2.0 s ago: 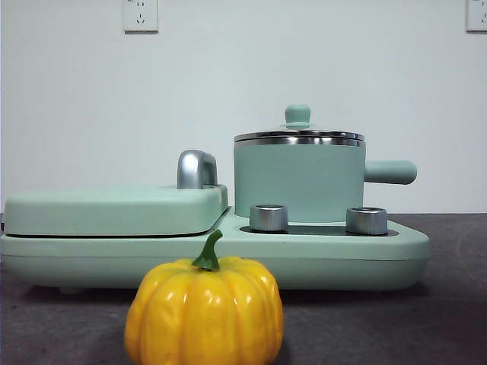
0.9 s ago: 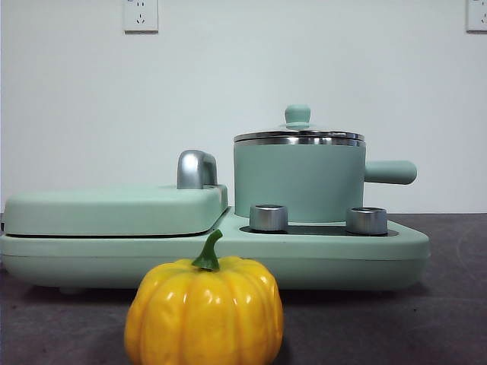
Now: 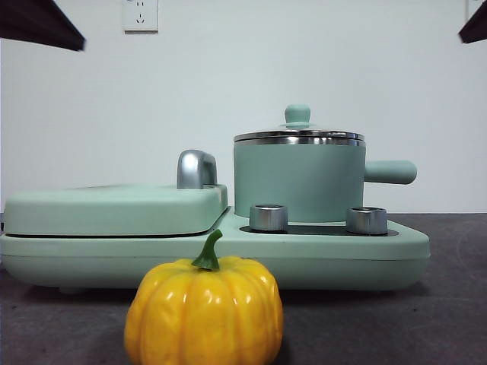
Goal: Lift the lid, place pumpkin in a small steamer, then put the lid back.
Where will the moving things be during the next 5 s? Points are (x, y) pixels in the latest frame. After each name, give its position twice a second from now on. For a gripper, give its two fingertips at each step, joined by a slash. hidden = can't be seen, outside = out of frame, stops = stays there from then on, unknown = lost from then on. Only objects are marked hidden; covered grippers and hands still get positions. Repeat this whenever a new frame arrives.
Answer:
glass lid with green knob: (299, 129) (299, 129) (299, 129) (299, 129) (299, 129) (299, 129) (299, 129) (299, 129) (296, 113) (261, 77) (192, 48)
left gripper: (81, 49)/(84, 43) (99, 56)/(115, 45) (125, 54)/(145, 39) (196, 66)/(221, 52) (256, 83)/(282, 72) (290, 111)/(317, 102) (295, 121)/(319, 113) (299, 121)/(316, 116) (296, 102)/(312, 97) (263, 61)/(278, 56) (197, 31)/(211, 25)
right gripper: (460, 36)/(463, 41) (431, 46)/(446, 53) (429, 44)/(450, 56) (429, 44)/(450, 56) (429, 44)/(450, 56) (429, 44)/(450, 56) (429, 44)/(450, 56) (429, 44)/(450, 56) (429, 44)/(450, 56) (426, 44)/(445, 56) (416, 41)/(434, 54)

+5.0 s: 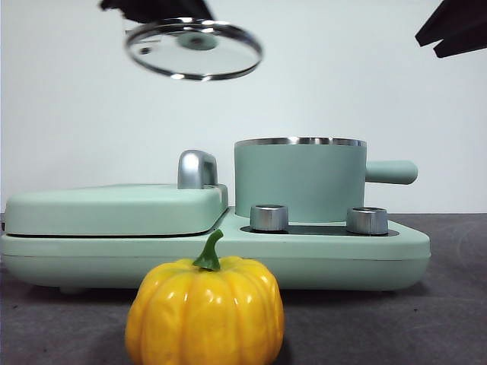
glass lid with green knob: (195, 48) (133, 57) (71, 55) (68, 49) (68, 48) (68, 48) (68, 48) (68, 48) (68, 48) (67, 48) (62, 50)
yellow pumpkin: (204, 312) (204, 312) (204, 312) (204, 312) (204, 312) (205, 312) (229, 233) (322, 62) (336, 32) (318, 106) (294, 143)
left gripper: (199, 30)/(214, 25) (139, 35)/(154, 30) (81, 35)/(97, 31) (79, 30)/(95, 25) (78, 29)/(95, 24) (78, 29)/(95, 24) (78, 29)/(95, 24) (78, 29)/(95, 24) (78, 29)/(95, 24) (78, 29)/(95, 25) (74, 31)/(90, 28)
right gripper: (418, 41)/(436, 54) (373, 45)/(388, 63) (290, 124)/(311, 140) (211, 209)/(254, 200) (194, 299)/(242, 269) (193, 318)/(242, 286) (211, 200)/(290, 190) (293, 21)/(379, 40) (311, 7)/(378, 18) (293, 87)/(350, 91) (269, 135)/(320, 135)

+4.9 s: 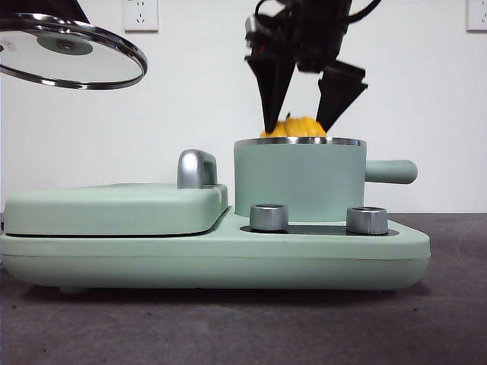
glass lid with green knob: (62, 50) (60, 51) (58, 52) (58, 52) (58, 52) (82, 44) (144, 42) (215, 66) (254, 103) (273, 106) (292, 118)
left gripper: (74, 31)/(91, 27) (71, 33)/(88, 29) (70, 33)/(87, 30) (70, 33)/(87, 30) (70, 33)/(87, 30) (95, 22)/(111, 18) (154, 20)/(170, 15) (219, 46)/(235, 40) (255, 88)/(271, 81) (273, 92)/(289, 85) (293, 104)/(308, 99)
right gripper: (269, 132)/(320, 132) (269, 158)/(318, 158) (265, 176)/(315, 176) (259, 132)/(310, 135) (273, 68)/(325, 79) (351, 75)/(412, 90) (413, 58)/(473, 72) (447, 42)/(485, 57) (458, 44)/(485, 60) stops

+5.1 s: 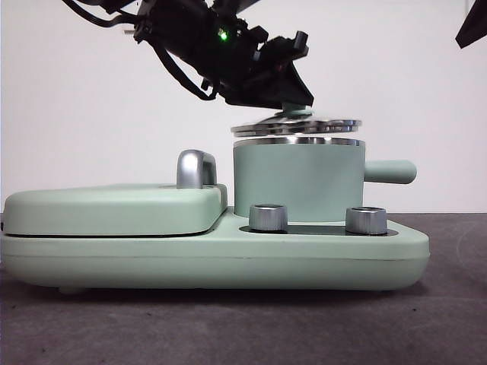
left gripper: (297, 108)/(313, 103) (298, 111)/(314, 106) (299, 116)/(315, 112) (298, 119)/(314, 115) (298, 119)/(314, 114) (299, 120)/(315, 115) (299, 121)/(316, 116) (291, 123)/(320, 118) (264, 100)/(302, 85) (208, 93)/(248, 70) (140, 81)/(181, 54)
right gripper: (459, 46)/(485, 62) (459, 46)/(485, 62) (459, 46)/(485, 62) (460, 46)/(485, 62) (460, 46)/(485, 62) (460, 46)/(485, 62) (460, 46)/(485, 62) (460, 46)/(485, 62) (459, 46)/(485, 62) (457, 48)/(485, 64) (414, 97)/(472, 116)

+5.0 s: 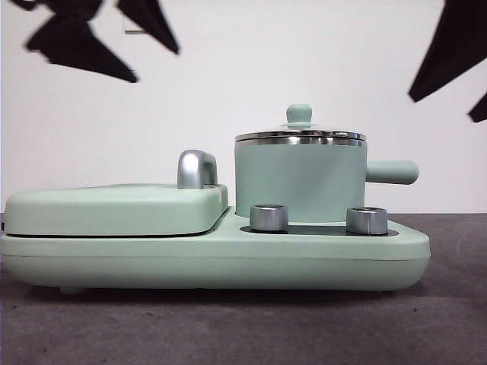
left gripper: (137, 81)/(178, 53) (53, 94)/(99, 62) (25, 91)/(62, 65) (31, 75)/(36, 70) (13, 68)/(17, 62) outside outside outside outside outside outside
right gripper: (412, 99)/(472, 119) (363, 101)/(419, 122) (357, 95)/(402, 114) (374, 100)/(383, 106) (374, 100)/(383, 106) (374, 100)/(383, 106) (374, 100)/(383, 106) (380, 101)/(388, 107) (476, 138)/(482, 144) outside outside

